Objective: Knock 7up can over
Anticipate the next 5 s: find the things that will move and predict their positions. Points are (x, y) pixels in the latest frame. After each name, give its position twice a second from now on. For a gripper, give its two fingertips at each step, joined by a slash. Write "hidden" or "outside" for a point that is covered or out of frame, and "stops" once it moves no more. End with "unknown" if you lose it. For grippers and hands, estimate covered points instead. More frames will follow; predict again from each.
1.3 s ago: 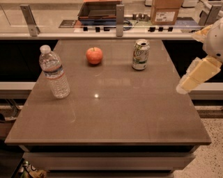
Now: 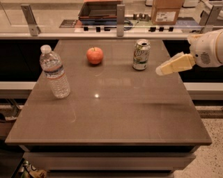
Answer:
robot gripper with yellow fingers: (158, 71)/(189, 38) (154, 69)/(184, 39) (151, 67)/(178, 39) (146, 65)/(172, 41) (139, 66)/(165, 44) (134, 66)/(160, 46) (134, 65)/(158, 47) (133, 64)/(155, 47) (132, 62)/(148, 47) (132, 57)/(142, 50) (132, 57)/(141, 50)

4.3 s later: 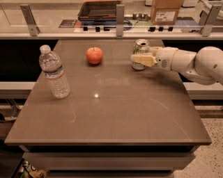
silver and green 7up can: (140, 55) (140, 55) (140, 54) (140, 54) (142, 52) (144, 50) (147, 50) (151, 50) (151, 53) (150, 57) (148, 59)
robot gripper with yellow fingers: (132, 57)/(142, 50) (132, 57)/(141, 50) (132, 56)/(141, 50) (132, 56)/(141, 49) (135, 54)/(143, 47) (137, 53)/(144, 46) (140, 54)/(146, 46) (143, 54)/(148, 46) (143, 59)/(149, 50) (142, 63)/(149, 54) (141, 65)/(147, 56)

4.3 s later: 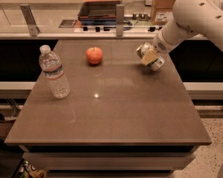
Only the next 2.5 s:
silver and green 7up can: (151, 56) (149, 58) (147, 60) (146, 62) (145, 62) (143, 65)
robot gripper with yellow fingers: (143, 63)/(149, 53) (141, 65)/(148, 55) (139, 67)/(147, 57) (138, 68)/(146, 58) (138, 69)/(146, 58) (135, 75)/(149, 56)

